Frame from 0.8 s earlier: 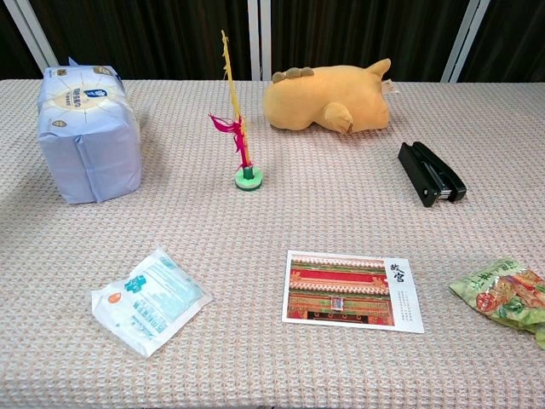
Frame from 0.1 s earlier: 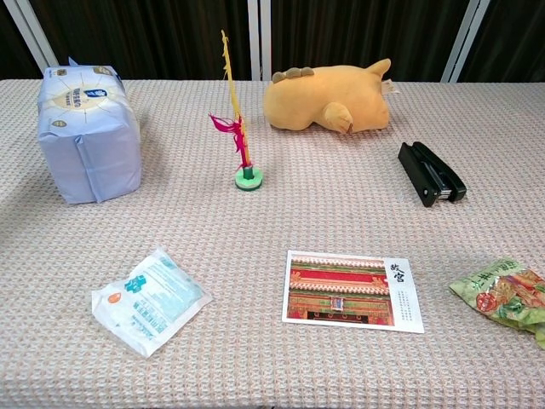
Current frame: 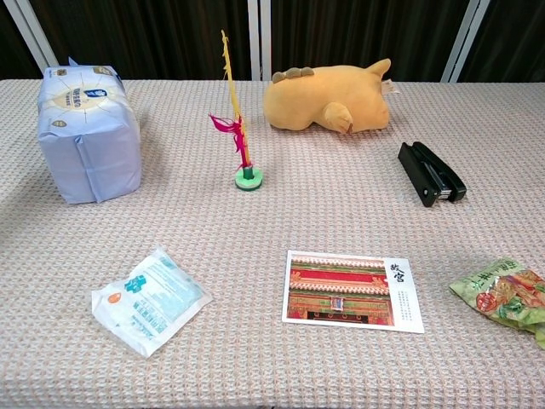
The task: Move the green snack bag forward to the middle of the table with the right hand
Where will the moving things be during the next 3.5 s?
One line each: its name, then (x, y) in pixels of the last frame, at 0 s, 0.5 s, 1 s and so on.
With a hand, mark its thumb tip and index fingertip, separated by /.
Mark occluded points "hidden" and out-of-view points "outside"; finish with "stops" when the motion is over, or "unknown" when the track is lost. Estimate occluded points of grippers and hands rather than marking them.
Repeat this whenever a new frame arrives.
green snack bag: (508, 297) (508, 297) (508, 297) (520, 286) (501, 253) (364, 158) (318, 166) (315, 172)
five-fingered robot hand: outside (543, 311)/(525, 236) (543, 320)/(465, 245) (543, 306)/(489, 246) (514, 272)/(477, 225) (370, 179)/(337, 135) (328, 170)/(284, 103) outside

